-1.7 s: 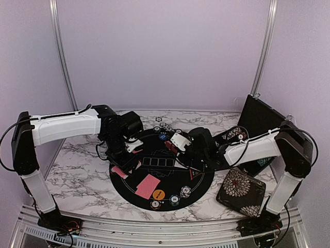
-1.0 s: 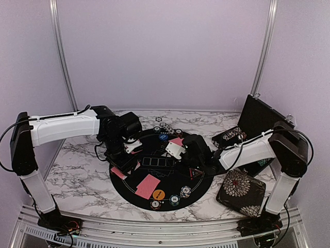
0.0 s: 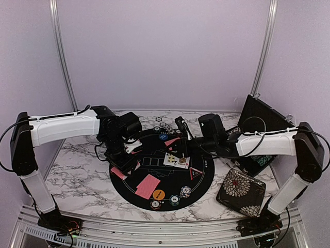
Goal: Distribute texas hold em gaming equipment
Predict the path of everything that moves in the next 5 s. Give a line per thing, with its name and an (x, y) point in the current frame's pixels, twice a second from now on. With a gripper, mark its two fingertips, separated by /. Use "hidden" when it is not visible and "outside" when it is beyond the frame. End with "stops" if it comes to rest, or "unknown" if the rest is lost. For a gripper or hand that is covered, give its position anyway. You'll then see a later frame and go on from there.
red-backed playing card: (127, 166) (129, 166) (131, 166) (131, 166) (131, 166) (131, 166) (131, 166) (132, 166) (133, 165) (134, 163) (136, 162)
right gripper: (168, 149)/(173, 154) (158, 152)/(162, 158) (148, 155)/(150, 162) (140, 157)/(142, 164) (137, 158)/(139, 164) (136, 159)/(138, 164) (136, 160)/(137, 163) (137, 159)/(137, 162) (138, 158)/(139, 160) stops

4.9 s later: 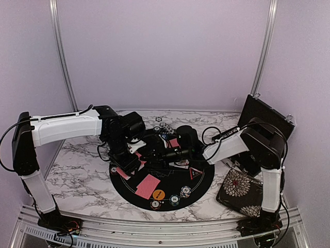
red-backed deck of cards: (129, 168) (129, 168) (129, 168) (129, 168) (129, 168) (129, 168) (128, 169) (125, 170) (122, 171) stops
red-backed playing card: (136, 162) (136, 162) (137, 161) (138, 161) (141, 159) (144, 157) (149, 153) (155, 148) (161, 143) (159, 143) (157, 146)
red-backed playing card: (129, 168) (129, 168) (129, 168) (129, 168) (129, 168) (129, 168) (128, 168) (125, 169) (122, 170) stops
left gripper: (133, 171)/(131, 176) (133, 171)/(131, 176) (133, 171)/(131, 176) (133, 171)/(131, 176) (133, 171)/(131, 176) (133, 171)/(131, 176) (131, 172)/(129, 176) (128, 173)/(126, 177) (125, 174)/(123, 179) stops
right gripper: (140, 158)/(141, 160) (142, 158)/(142, 160) (143, 158)/(144, 160) (144, 158)/(145, 160) (148, 156)/(149, 158) (153, 154)/(153, 156) (155, 149)/(156, 152) (157, 143)/(159, 146) (159, 138)/(161, 141) (156, 142)/(158, 144) (153, 149)/(156, 150)

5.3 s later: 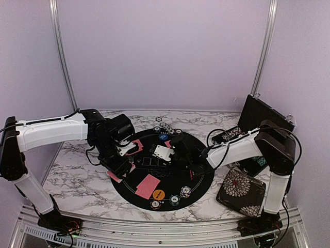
red-backed playing card: (157, 150) (162, 152) (163, 153) (163, 153) (163, 153) (163, 153) (163, 154) (162, 156) stops
right gripper: (154, 154)/(156, 154) (160, 148)/(163, 152) (161, 147)/(165, 150) (161, 146)/(166, 148) (161, 144)/(165, 146) (161, 144)/(166, 146) (161, 145)/(165, 147) (160, 148)/(165, 150) stops

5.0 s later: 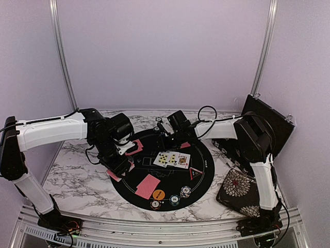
red and black triangular marker: (195, 173) (195, 173) (195, 173) (195, 173) (195, 173) (195, 173) (195, 173) (195, 173) (195, 173) (188, 166) (180, 157)
right gripper: (159, 149)/(163, 151) (171, 148)/(176, 151) (182, 156)/(188, 162) (189, 167)/(193, 177) (189, 168)/(193, 177) (190, 170)/(194, 175) (189, 170)/(194, 175) (189, 170)/(194, 175) (190, 170)/(194, 175) (184, 164)/(188, 168) (175, 157)/(180, 158)

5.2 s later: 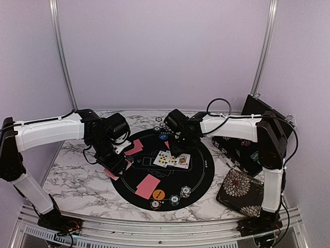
red-backed deck of cards: (118, 169) (117, 169) (117, 168) (117, 168) (118, 168) (119, 168) (122, 168) (126, 169) stops
red-backed playing card: (118, 168) (118, 168) (117, 167) (118, 167) (119, 167) (120, 167) (123, 167) (126, 167) stops
red and black triangular marker: (177, 153) (158, 142) (152, 142) stops
left gripper: (120, 172)/(119, 176) (120, 171)/(118, 176) (119, 171)/(118, 176) (120, 171)/(118, 176) (121, 171)/(119, 175) (122, 171)/(120, 175) (125, 171)/(124, 175) (129, 171)/(128, 176) stops
right gripper: (173, 154)/(178, 155) (155, 142)/(159, 143) (148, 142)/(153, 143) (149, 139)/(154, 141) (151, 136)/(156, 140) (153, 134)/(157, 139) (153, 142)/(157, 148) (147, 152)/(151, 159) (141, 153)/(143, 160) (137, 157)/(139, 163) (134, 158)/(136, 163)

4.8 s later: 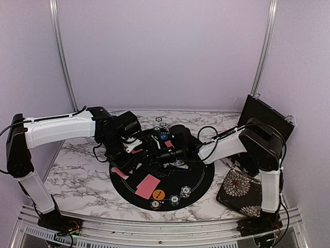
red-backed playing card: (127, 167) (127, 167) (127, 167) (128, 165) (131, 162) (133, 161) (135, 161) (135, 161) (136, 161) stops
right gripper: (135, 158)/(136, 164) (134, 159)/(135, 163) (134, 159)/(135, 162) (134, 159)/(135, 161) (136, 158)/(137, 160) (138, 157)/(138, 159) (141, 156)/(141, 158) (141, 157)/(142, 159) (143, 157)/(143, 159) (145, 156)/(145, 158) (146, 155)/(146, 157)

